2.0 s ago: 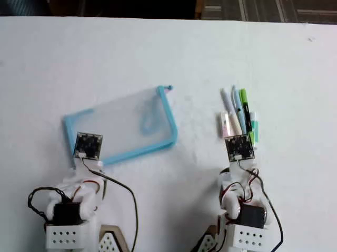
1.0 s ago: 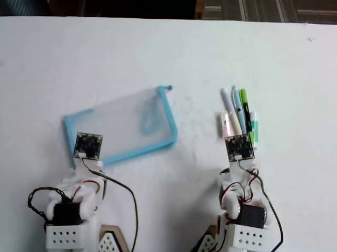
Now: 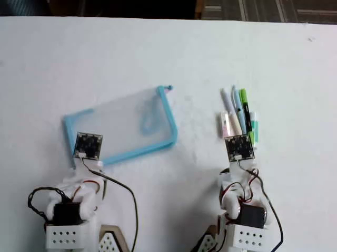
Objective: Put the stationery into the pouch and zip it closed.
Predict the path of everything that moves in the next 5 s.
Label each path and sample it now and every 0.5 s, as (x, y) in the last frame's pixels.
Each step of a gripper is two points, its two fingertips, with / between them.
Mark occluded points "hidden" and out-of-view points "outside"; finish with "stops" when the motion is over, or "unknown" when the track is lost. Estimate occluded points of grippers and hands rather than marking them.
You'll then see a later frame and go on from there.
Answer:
translucent pouch with blue zipper: (121, 128) (121, 128) (121, 128) (121, 128) (121, 128) (107, 137) (90, 148) (86, 151) stops
left gripper: (84, 177)/(88, 178) (69, 152)/(73, 152) (54, 126)/(57, 126) (19, 119)/(22, 118) (37, 126)/(56, 112) (44, 131)/(67, 114) (46, 135)/(68, 118) stops
right gripper: (230, 171)/(234, 171) (223, 157)/(228, 157) (217, 143)/(221, 142) (197, 133)/(207, 129) (179, 114)/(193, 110) (153, 122)/(167, 117) (125, 138)/(138, 130) (133, 121)/(147, 114) (138, 115)/(153, 109) (135, 123)/(149, 116) (140, 121)/(149, 116)

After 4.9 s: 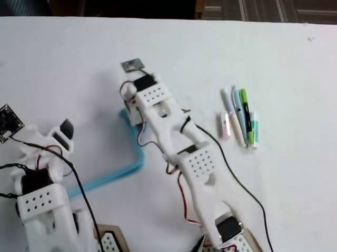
translucent pouch with blue zipper: (86, 151) (86, 151) (86, 151) (85, 151) (92, 139) (106, 120) (115, 130) (125, 132) (137, 122) (150, 112) (136, 112)
left gripper: (46, 136)/(68, 119) (46, 136)/(68, 119) (46, 136)/(68, 119) (41, 126)/(67, 108) (27, 115)/(57, 94) (8, 104)/(35, 84) (3, 98)/(15, 90) (0, 92)/(7, 90) (1, 85)/(17, 82) (2, 78)/(27, 74) outside
right gripper: (138, 124)/(148, 119) (148, 108)/(153, 105) (151, 94)/(154, 92) (146, 69)/(150, 66) (134, 34)/(138, 32) (118, 8)/(122, 6) (115, 24)/(118, 22) (112, 29)/(117, 27) (111, 17)/(117, 15) (110, 5)/(118, 4) (107, 5)/(115, 5)

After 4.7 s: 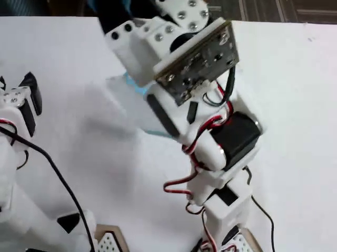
translucent pouch with blue zipper: (149, 107) (124, 116) (99, 126) (99, 127) (102, 123) (104, 122) (104, 121) (99, 121) (103, 121) (96, 119) (91, 115)
left gripper: (2, 76)/(30, 72) outside outside (20, 140)/(62, 127) (26, 137)/(56, 127) (39, 132)/(66, 125) (52, 127)/(82, 122) (40, 128)/(70, 120) (41, 130)/(71, 122) (57, 128)/(63, 125) (54, 118)/(60, 117)
right gripper: (106, 0)/(116, 0) (108, 10)/(115, 9) (109, 20)/(113, 18) (109, 28)/(113, 25) (117, 28)/(121, 25) (121, 26)/(125, 24) (121, 26)/(125, 24) (121, 26)/(125, 24) (121, 26)/(125, 24) (124, 26)/(127, 24) (168, 18)/(172, 16)

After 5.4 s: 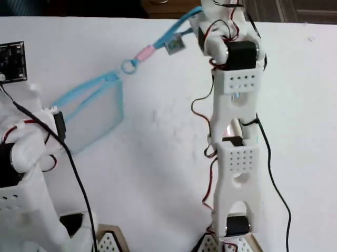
translucent pouch with blue zipper: (88, 111) (97, 113) (93, 108) (86, 108) (86, 109) (86, 109) (86, 109) (85, 109) (83, 110) stops
pink and white eraser: (225, 125) (225, 125) (225, 125) hidden (225, 125) (225, 125) (225, 125) (225, 125) (225, 125) (224, 125) (213, 127)
left gripper: (53, 111)/(58, 112) (61, 110)/(68, 111) (57, 106)/(63, 107) (49, 106)/(55, 107) (49, 104)/(55, 104) (50, 103)/(55, 103) (50, 103)/(55, 103) (48, 103)/(54, 103) (46, 103)/(51, 103) (43, 103)/(49, 103) (42, 103)/(48, 103)
right gripper: (201, 12)/(205, 10) (205, 33)/(209, 32) (198, 55)/(204, 52) (167, 87)/(181, 79) (197, 115)/(214, 105) (212, 123)/(229, 116) (215, 125)/(232, 120) (216, 126)/(232, 121) (216, 125)/(230, 121) (216, 125)/(228, 122) (206, 123)/(217, 121)

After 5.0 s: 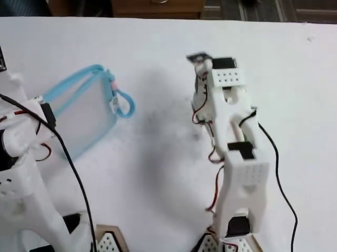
pink and white eraser: (213, 127) (186, 145) (148, 120) (109, 95) (79, 82) (83, 113) (86, 139) stops
light blue pen: hidden (239, 114) (239, 114) (239, 114) (239, 114) hidden hidden hidden (240, 114) (220, 115) (187, 118)
lavender and cream pen: (233, 116) (233, 116) (233, 116) (233, 116) (233, 116) hidden hidden hidden hidden hidden (184, 147)
green and white glue stick: hidden (255, 130) (255, 130) (255, 130) (255, 130) (255, 130) (255, 130) hidden hidden hidden (266, 131)
right gripper: (206, 123)/(217, 121) (178, 138)/(191, 135) (139, 115)/(153, 112) (100, 92)/(115, 90) (79, 70)/(97, 69) (127, 55)/(154, 54) (180, 53)/(211, 55) (214, 105)/(236, 100) (224, 113)/(242, 107) (200, 103)/(214, 98) (168, 88)/(175, 85)

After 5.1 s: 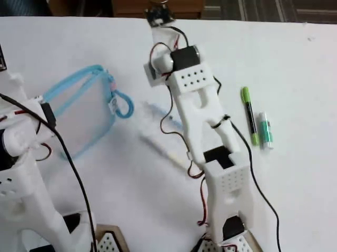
light blue pen: (175, 120) (176, 119) (176, 119) (173, 118) hidden (152, 38) (70, 29) (76, 47) (77, 80) (79, 107) (82, 122)
right gripper: (160, 83)/(166, 80) (157, 87)/(170, 81) (160, 115)/(172, 106) (159, 109)/(164, 104) (154, 86)/(160, 81) (148, 25)/(156, 23) (69, 12)/(78, 4) (74, 32)/(83, 30) (71, 63)/(84, 57) (98, 76)/(113, 69) (145, 75)/(163, 68)

